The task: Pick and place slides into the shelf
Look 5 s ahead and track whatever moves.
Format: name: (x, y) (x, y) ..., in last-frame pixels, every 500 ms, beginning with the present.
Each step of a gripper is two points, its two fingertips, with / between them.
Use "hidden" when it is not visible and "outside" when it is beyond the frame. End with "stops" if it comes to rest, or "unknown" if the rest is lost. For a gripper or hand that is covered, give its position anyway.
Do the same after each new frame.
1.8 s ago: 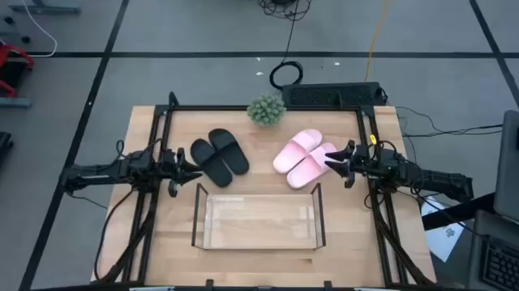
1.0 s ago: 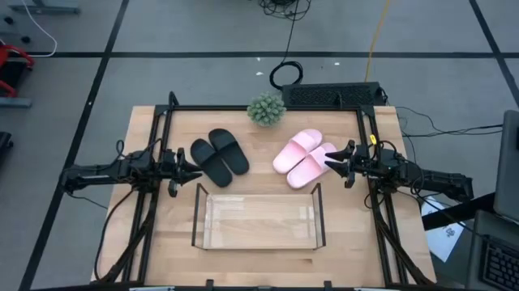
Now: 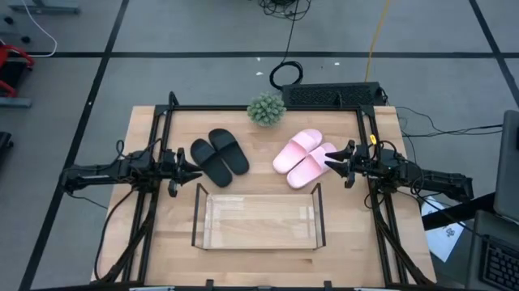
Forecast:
robot's left gripper: (204, 171)/(203, 175) (203, 163)/(202, 168) (173, 145)/(169, 149) (153, 122)/(150, 128) (187, 130)/(187, 135) (204, 146)/(207, 150) (198, 168)/(203, 170) (209, 158)/(213, 160) (227, 135)/(230, 136) (234, 133)/(237, 134) (234, 128)/(237, 129)
robot's right gripper: (325, 163)/(325, 157) (334, 149)/(332, 145) (363, 136)/(359, 131) (423, 133)/(415, 123) (326, 138)/(321, 128) (296, 137)/(298, 129) (290, 123)/(293, 115) (290, 119)/(293, 111) (291, 111)/(294, 103) (292, 111)/(297, 103) (295, 108)/(299, 101)

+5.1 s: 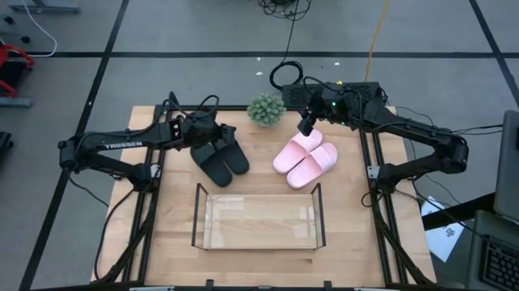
robot's left gripper: (233, 127)/(237, 128) (234, 139)/(238, 140) (221, 147)/(226, 148) (210, 141)/(214, 142) (207, 156)/(212, 158) (199, 149)/(203, 150) (196, 150)/(200, 151) (198, 146)/(201, 147) (200, 151)/(203, 152) (198, 147)/(201, 148) (199, 145)/(202, 146)

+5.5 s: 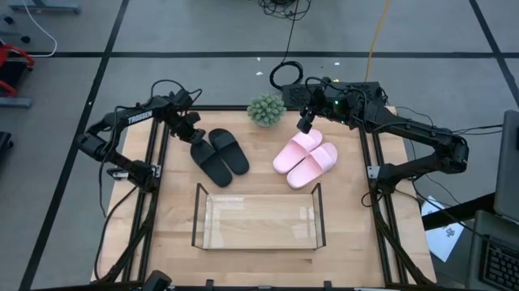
black slide sandal: (212, 162) (212, 162) (214, 165) (214, 166) (215, 166) (218, 168) (219, 168) (221, 169) (220, 166) (211, 153) (204, 142)
robot's left gripper: (199, 145)/(202, 146) (199, 147)/(202, 148) (203, 151)/(206, 151) (204, 150)/(206, 150) (201, 152)/(204, 152) (207, 157)/(209, 156) (209, 159)/(211, 158) (211, 159)/(211, 159) (212, 155)/(212, 155) (208, 145)/(208, 145) (197, 127)/(197, 127)

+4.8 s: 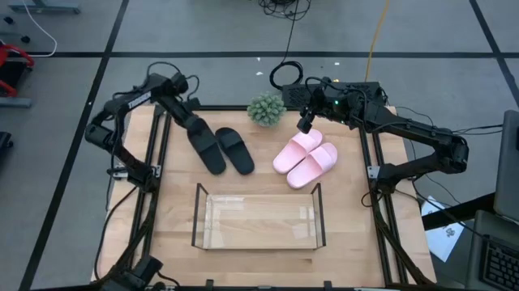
black slide sandal: (206, 145) (200, 136) (202, 126) (215, 141) (219, 172) (219, 190) (219, 204) (221, 214) stops
robot's left gripper: (201, 135)/(201, 135) (196, 126)/(196, 126) (197, 117)/(197, 117) (210, 126)/(210, 126) (215, 160)/(215, 160) (214, 178)/(214, 178) (219, 191)/(219, 191) (220, 200)/(220, 200) (218, 203)/(218, 203) stops

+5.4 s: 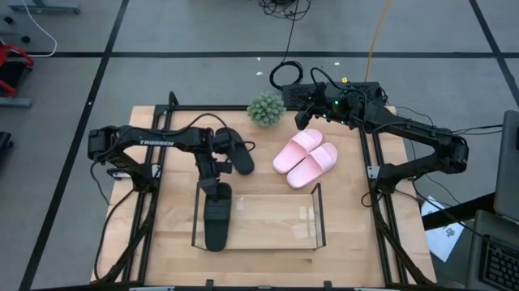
robot's left gripper: (217, 202)/(217, 202) (217, 202)/(217, 202) (214, 201)/(214, 201) (215, 199)/(215, 200) (214, 199)/(215, 201) (215, 195)/(216, 198) (216, 192)/(217, 195) (216, 190)/(217, 192) (217, 188)/(219, 190) (220, 175)/(222, 178) (220, 175)/(222, 178)

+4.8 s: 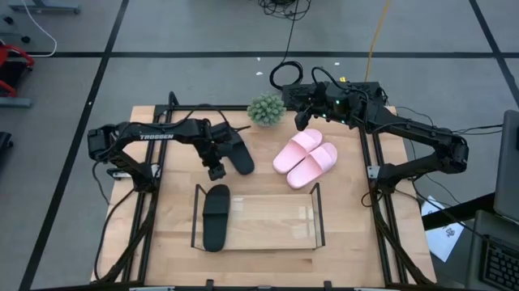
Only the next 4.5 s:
robot's left gripper: (220, 174)/(222, 178) (221, 176)/(222, 179) (222, 172)/(224, 174) (220, 131)/(223, 133) (217, 132)/(220, 133) (222, 126)/(225, 126) (232, 127)/(235, 127) (223, 129)/(227, 129) (226, 135)/(230, 135) (225, 136)/(230, 135)

